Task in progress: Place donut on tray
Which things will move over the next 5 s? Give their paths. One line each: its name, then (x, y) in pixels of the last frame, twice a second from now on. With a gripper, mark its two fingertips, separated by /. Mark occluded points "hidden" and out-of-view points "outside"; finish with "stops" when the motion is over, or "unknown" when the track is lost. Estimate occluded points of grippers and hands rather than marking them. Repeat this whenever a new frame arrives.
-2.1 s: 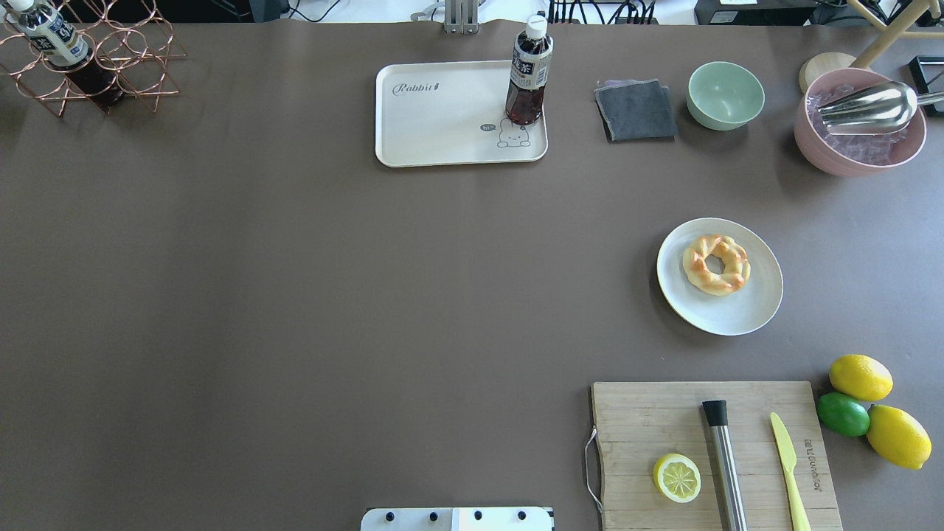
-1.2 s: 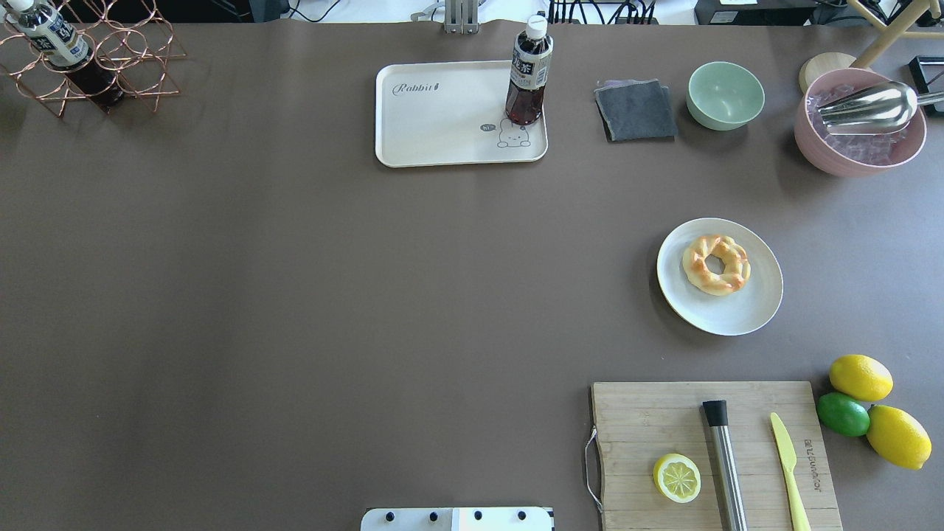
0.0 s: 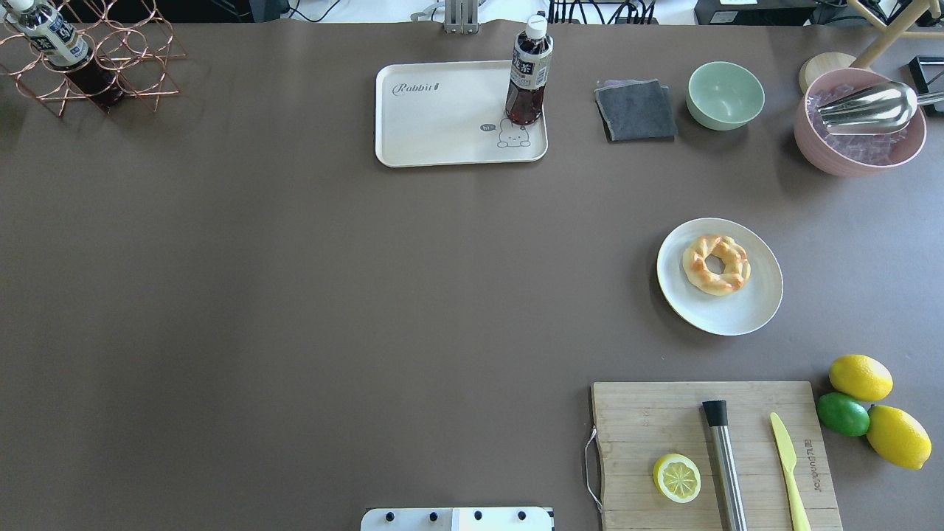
robot's left gripper: outside outside outside outside outside (20, 80)/(63, 76) (127, 94)/(172, 86) (155, 103)/(201, 94) stops
robot's right gripper: outside outside outside outside outside (902, 198)/outside (774, 218)/(828, 226) (742, 243)/(792, 251) (769, 264)/(816, 270) (785, 274)/(814, 279) (784, 271)/(797, 274)

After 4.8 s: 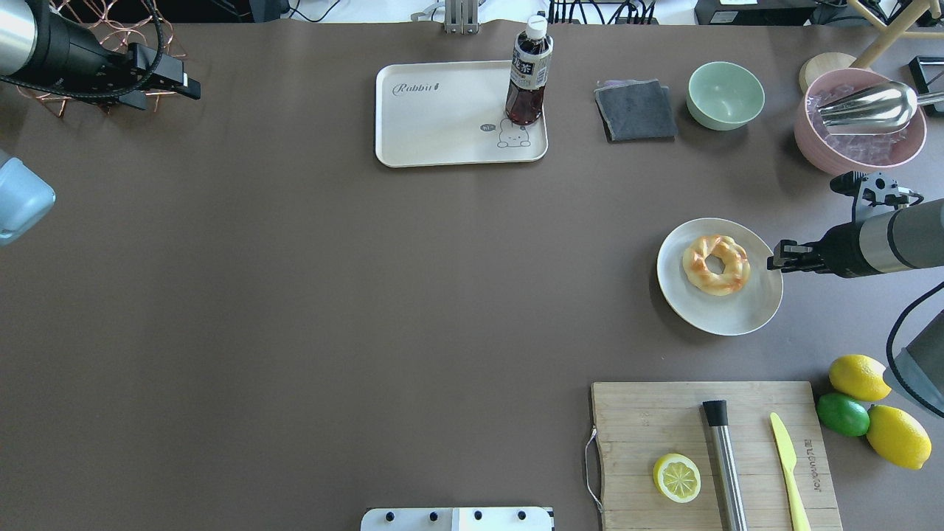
braided golden donut: (717, 264) (715, 261) (706, 252) (661, 230) (569, 192) (453, 197) (358, 208) (342, 210) (337, 206) (336, 199) (336, 195)
round white plate: (720, 276) (718, 273) (708, 265) (661, 243) (564, 204) (437, 212) (335, 225) (317, 227) (312, 222) (311, 215) (310, 210)
robot's left gripper: (154, 102)/(200, 93) (154, 101)/(200, 93) (156, 100)/(202, 91) (166, 97)/(212, 85) (245, 133)/(291, 119) (258, 146)/(304, 131) (243, 161)/(289, 146) (218, 182)/(259, 170) (233, 204)/(256, 198) (243, 219)/(265, 215) (248, 222)/(250, 222)
robot's right gripper: (782, 271)/(801, 275) (785, 274)/(791, 276) (782, 275)/(784, 276) (747, 261)/(749, 262) (638, 206)/(640, 207) (504, 204)/(506, 205) (413, 241)/(415, 242) (387, 247)/(389, 248) (385, 241)/(387, 242) (383, 234)/(386, 235) (385, 230)/(387, 231)

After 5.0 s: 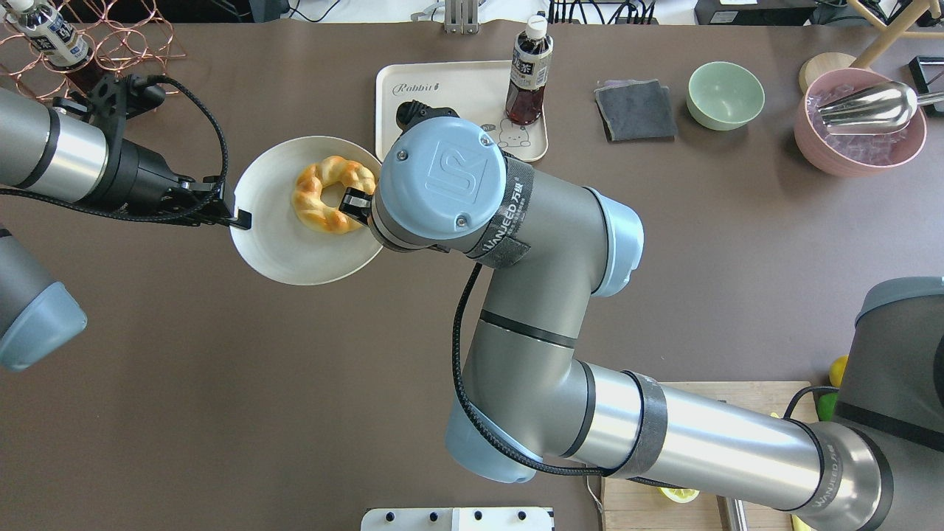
braided golden donut: (336, 195) (334, 197) (340, 194) (358, 173) (383, 129) (399, 92) (420, 76) (442, 93) (446, 100) stops
round white plate: (310, 209) (308, 212) (316, 210) (336, 187) (366, 141) (387, 103) (410, 86) (432, 104) (437, 111) stops
robot's left gripper: (248, 222)/(250, 222) (245, 220)/(247, 220) (246, 221)/(248, 220) (271, 204)/(273, 203) (310, 158)/(312, 157) (334, 118)/(336, 116) (378, 109)/(380, 107) (405, 134)/(407, 132) (394, 136)/(410, 123) (348, 125)/(387, 97) (244, 111)/(294, 98)
robot's right gripper: (385, 230)/(387, 231) (379, 227)/(389, 231) (345, 210)/(404, 234) (349, 195)/(419, 225) (389, 169)/(456, 202) (419, 160)/(485, 195) (422, 157)/(488, 192) (423, 157)/(489, 192) (426, 158)/(492, 193) (435, 157)/(501, 191) (522, 142)/(589, 164)

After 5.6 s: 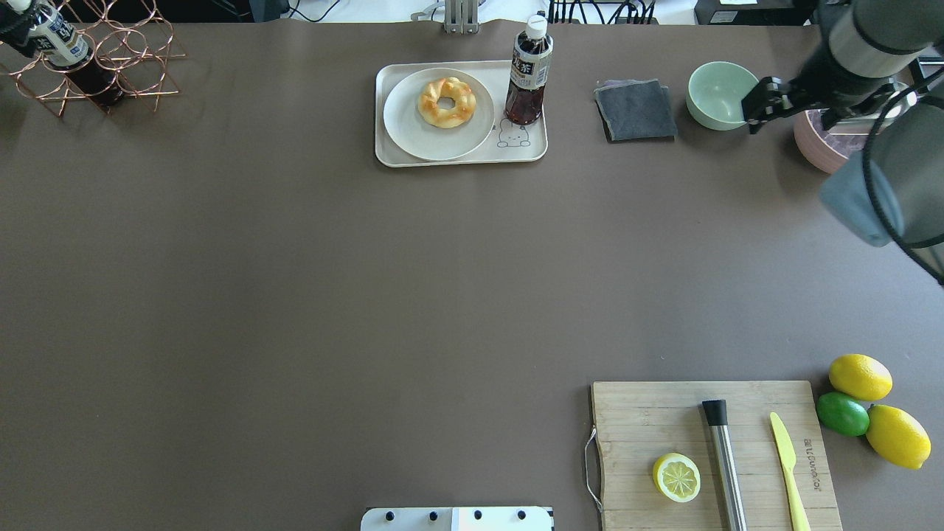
robot's left gripper: outside/(52, 55) outside outside outside outside outside outside outside stops
robot's right gripper: (755, 131)/(828, 129) outside outside outside outside outside outside stops

